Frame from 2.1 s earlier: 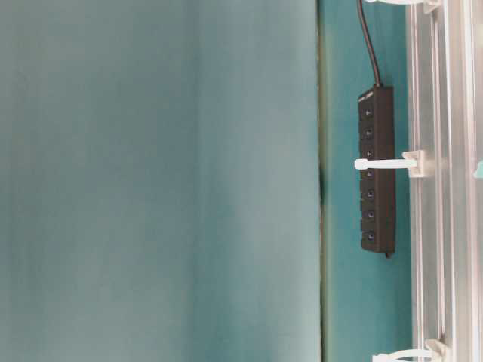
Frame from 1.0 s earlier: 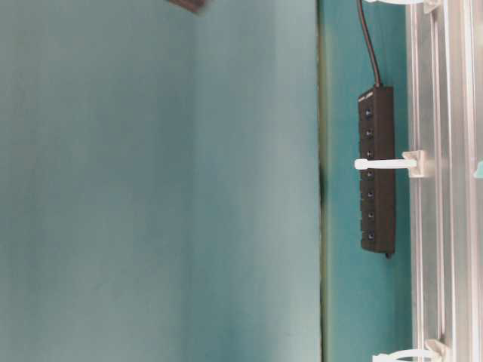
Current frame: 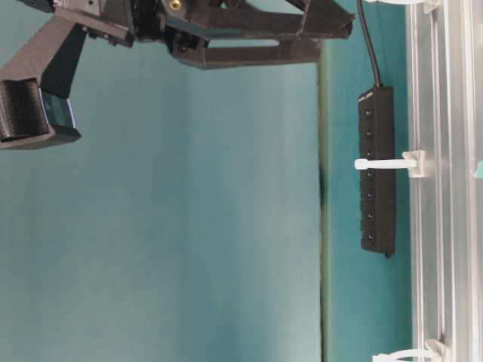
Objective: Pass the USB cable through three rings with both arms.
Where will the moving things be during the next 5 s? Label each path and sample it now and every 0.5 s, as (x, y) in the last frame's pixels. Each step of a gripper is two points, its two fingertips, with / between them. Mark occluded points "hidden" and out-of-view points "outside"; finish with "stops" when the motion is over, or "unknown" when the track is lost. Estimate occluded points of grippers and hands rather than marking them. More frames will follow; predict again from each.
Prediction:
right gripper: (353, 24)/(320, 53) (359, 32)/(353, 41) (376, 35)/(371, 45) (408, 30)/(390, 47) (443, 36)/(420, 59) (477, 50)/(457, 76) (481, 50)/(480, 75) (481, 53)/(481, 70) (481, 58)/(481, 69) (481, 61)/(481, 67) (479, 58)/(478, 61)

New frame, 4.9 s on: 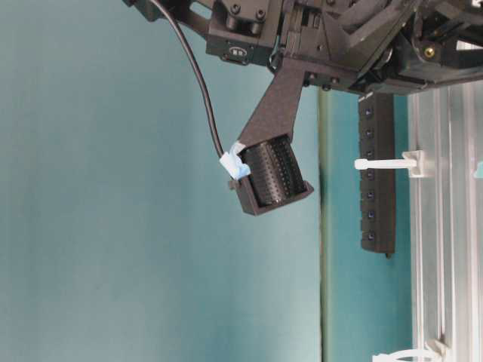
black USB cable: hidden (451, 94) (309, 50) hidden hidden hidden hidden hidden (404, 11) (402, 14) (396, 23)
right gripper: (481, 62)/(481, 65) (465, 45)/(461, 49) (321, 2)/(317, 5) outside outside outside outside outside outside outside outside
left gripper: outside outside outside outside outside outside outside outside (168, 359)/(158, 355) (189, 336)/(177, 330) (237, 266)/(225, 258)

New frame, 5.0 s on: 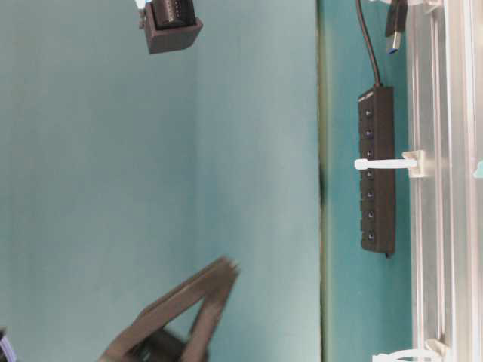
black USB cable: (396, 23) (401, 25) (399, 26) (398, 28) (397, 29) (396, 30) (392, 33) (380, 43) (369, 54) (347, 61) (338, 66)
right gripper: outside outside outside outside outside outside outside outside outside (365, 30)/(334, 42) (368, 50)/(344, 58)
left gripper: (236, 266)/(225, 259) (305, 149)/(296, 144) (361, 62)/(350, 62) (396, 38)/(374, 49) (423, 19)/(393, 38) (423, 17)/(398, 32) (420, 22)/(398, 31) (404, 45)/(389, 49) (389, 67)/(379, 67) (360, 85)/(353, 81) (347, 94)/(340, 90)

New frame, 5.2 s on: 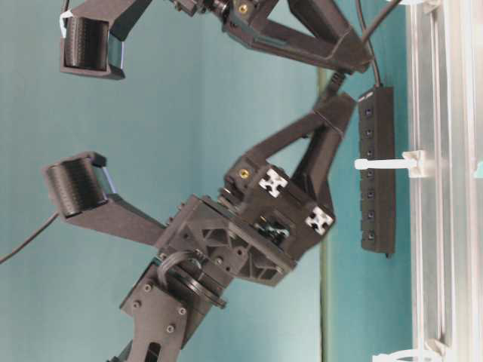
black USB cable: (343, 69) (346, 73) (352, 77) (364, 76) (380, 74) (397, 78) (402, 89) (397, 100) (392, 115) stops
right gripper: (371, 64)/(352, 69) (369, 69)/(362, 75) (368, 80)/(361, 86) (378, 75)/(372, 82) (397, 59)/(393, 66) (412, 67)/(407, 74) (416, 90)/(412, 97) (410, 114)/(405, 122) (402, 140)/(397, 147) stops
left gripper: (352, 98)/(344, 94) (355, 105)/(345, 102) (335, 139)/(323, 135) (309, 196)/(294, 191) (294, 251)/(273, 243) (299, 288)/(279, 276) (290, 332)/(270, 311) (299, 324)/(278, 306) (343, 279)/(317, 272) (387, 218)/(356, 220) (391, 203)/(368, 202)

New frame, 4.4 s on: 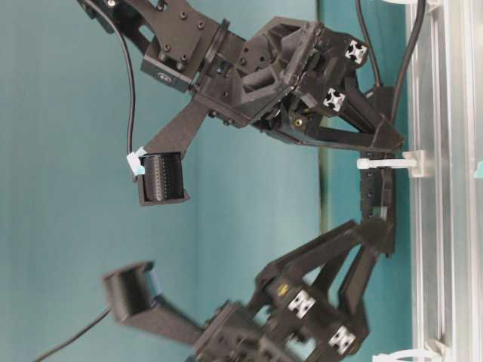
black USB cable: (393, 115) (393, 115) (393, 115) (393, 116) (394, 118) (409, 132) (402, 145) (392, 151) (388, 153) stops
right gripper: (404, 140)/(398, 148) (403, 141)/(398, 149) (403, 142)/(397, 150) (403, 143)/(396, 150) (406, 141)/(389, 146) (424, 119)/(376, 131) (382, 150)/(344, 156) (351, 194)/(329, 192) (341, 224)/(324, 217) (355, 238)/(338, 231) (353, 235)/(346, 240)
left gripper: (386, 221)/(353, 223) (390, 206)/(365, 206) (393, 190)/(378, 188) (396, 179)/(387, 175) (393, 184)/(385, 179) (411, 214)/(403, 209) (379, 241)/(371, 236) (337, 250)/(329, 244) (320, 254)/(312, 247) stops

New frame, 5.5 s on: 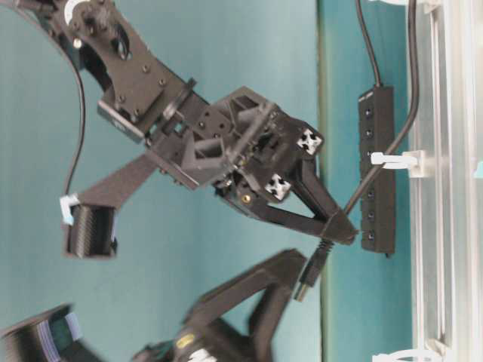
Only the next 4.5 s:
black USB cable: (386, 156) (392, 159) (399, 163) (409, 170) (413, 178) (412, 182) stops
right gripper: (356, 236)/(350, 242) (380, 240)/(374, 246) (403, 246)/(398, 252) (426, 253)/(422, 260) (438, 268)/(435, 275) (437, 288)/(433, 295) (439, 311)/(435, 319) (437, 321)/(433, 329) (435, 327)/(430, 335) (432, 330)/(427, 339)

